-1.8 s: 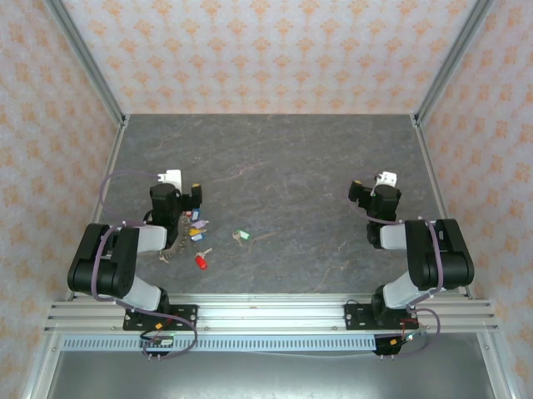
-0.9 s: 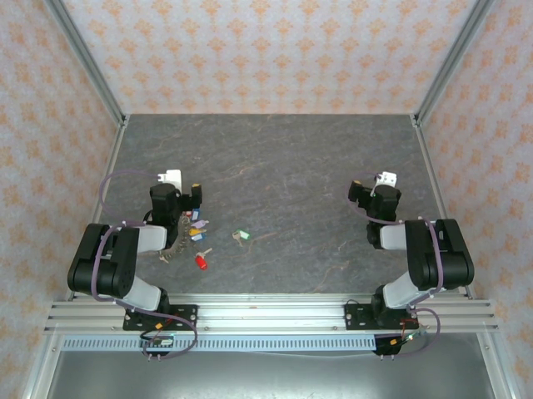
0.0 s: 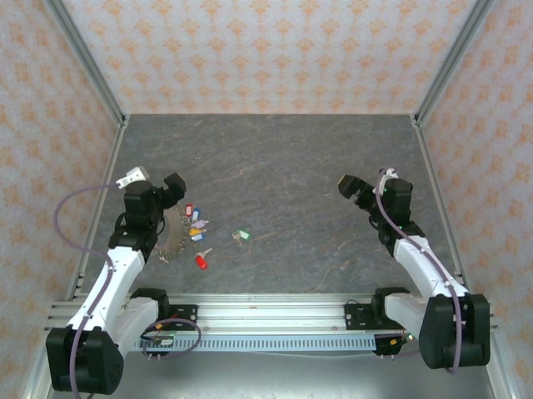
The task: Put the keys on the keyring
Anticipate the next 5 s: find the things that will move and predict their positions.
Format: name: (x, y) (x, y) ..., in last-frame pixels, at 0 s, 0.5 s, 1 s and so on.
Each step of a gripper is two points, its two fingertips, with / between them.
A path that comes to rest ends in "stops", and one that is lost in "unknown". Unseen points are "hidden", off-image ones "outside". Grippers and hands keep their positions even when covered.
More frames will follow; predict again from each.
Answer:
large metal keyring plate with tagged keys: (170, 230) (170, 230) (170, 230) (180, 222) (190, 214) (198, 208) (197, 207) (201, 210) (219, 218) (237, 224) (239, 224)
key with red tag: (202, 259) (202, 259) (202, 259) (203, 259) (204, 259) (204, 259) hidden hidden (302, 231) (325, 232) (327, 232)
key with light green tag: (241, 236) (241, 236) (241, 236) hidden hidden hidden hidden hidden (280, 206) stops
robot's left gripper: (149, 193)/(174, 177) (181, 216)/(202, 204) (172, 226)/(194, 215) (185, 228)/(203, 220) (201, 215)/(214, 209) (199, 203)/(212, 195) (200, 203)/(213, 196) (201, 205)/(214, 198) (226, 216)/(240, 212) (236, 219)/(255, 217) (208, 214)/(226, 208)
robot's right gripper: (344, 179)/(365, 190) (315, 197)/(328, 207) (296, 209)/(310, 215) (292, 213)/(305, 219) (243, 234)/(250, 234) (202, 261)/(208, 258) (192, 263)/(198, 260) (235, 232)/(240, 232) (299, 220)/(303, 223) (310, 215)/(318, 219) (262, 221)/(273, 224)

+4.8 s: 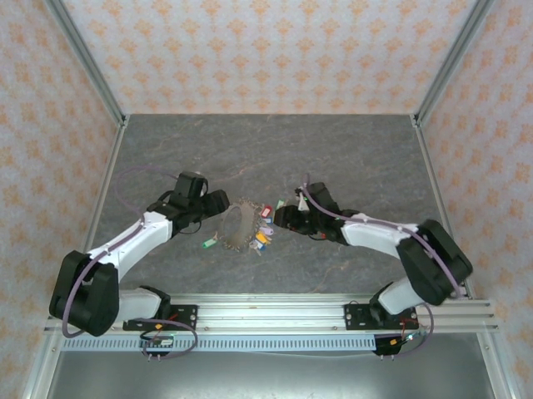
robot's left gripper: (206, 208)/(225, 201) (213, 221)/(228, 215) (215, 220)/(229, 215) (216, 220)/(227, 217) (218, 220)/(226, 217) (219, 220)/(226, 217) (221, 222)/(231, 219) stops
robot's right gripper: (275, 218)/(285, 222) (257, 214)/(267, 215) (260, 213)/(270, 214) (249, 214)/(258, 216) (249, 212)/(255, 214) (249, 211)/(257, 211) (256, 210)/(259, 210) (260, 211)/(266, 212) (253, 213)/(265, 212) (254, 211)/(260, 210) (257, 210)/(269, 210)

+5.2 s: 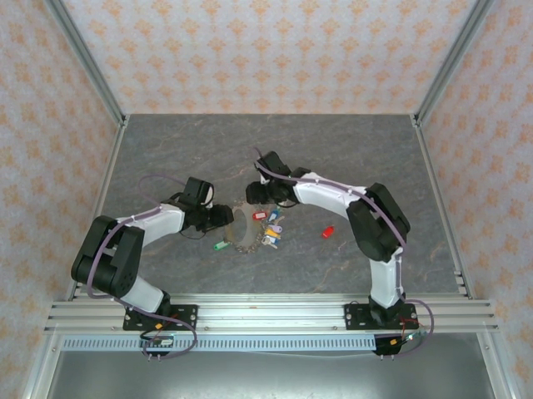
large metal keyring plate with tagged keys: (244, 225) (244, 226) (244, 227) (243, 233) (243, 239) (242, 239) (242, 239) (242, 239) (242, 240) (244, 236) (244, 232)
robot's left gripper: (219, 223)/(231, 219) (219, 219)/(230, 215) (223, 222)/(231, 219) (223, 222)/(230, 219) (223, 222)/(230, 219) (219, 220)/(232, 215) (218, 226)/(229, 222) (227, 230)/(234, 227) (230, 236)/(235, 235) (230, 235)/(235, 233) (211, 222)/(231, 215)
robot's right gripper: (251, 197)/(264, 196) (249, 205)/(259, 202) (250, 206)/(257, 205) (252, 208)/(256, 208) (252, 215)/(254, 215) (254, 211)/(254, 211) (251, 207)/(258, 206) (248, 217)/(255, 215) (250, 223)/(255, 221) (254, 221)/(254, 221) (261, 211)/(261, 211)

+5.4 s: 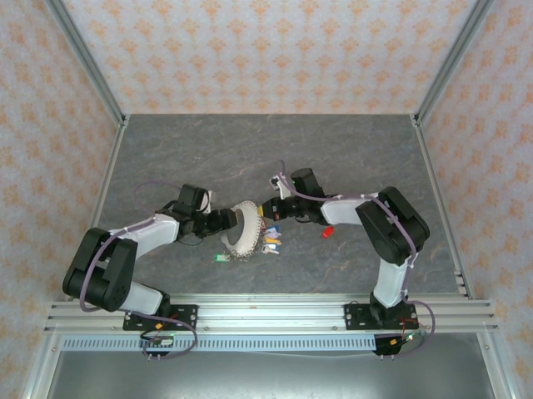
large metal keyring plate with tagged keys: (242, 229) (241, 225) (245, 199) (252, 173) (253, 175) stops
robot's left gripper: (219, 228)/(236, 222) (234, 226)/(237, 225) (234, 197)/(234, 197) (245, 170)/(245, 170) stops
robot's right gripper: (260, 211)/(260, 211) (260, 209)/(260, 209) (274, 182)/(289, 178) (291, 189)/(300, 182) (269, 208)/(272, 202) (256, 213)/(259, 206) (252, 205)/(255, 198) (254, 200)/(258, 194) (255, 201)/(258, 196) (256, 200)/(259, 196) (260, 205)/(262, 202)

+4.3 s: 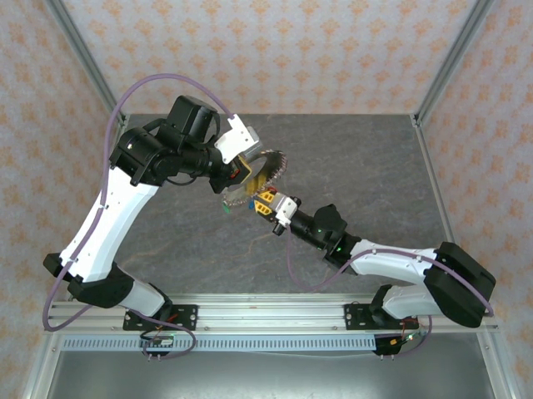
robot's right gripper: (256, 200)/(258, 196) (256, 201)/(259, 197) (264, 210)/(266, 206) (255, 218)/(257, 214) (251, 211)/(253, 207) (250, 203)/(252, 199) (249, 201)/(252, 196) stops

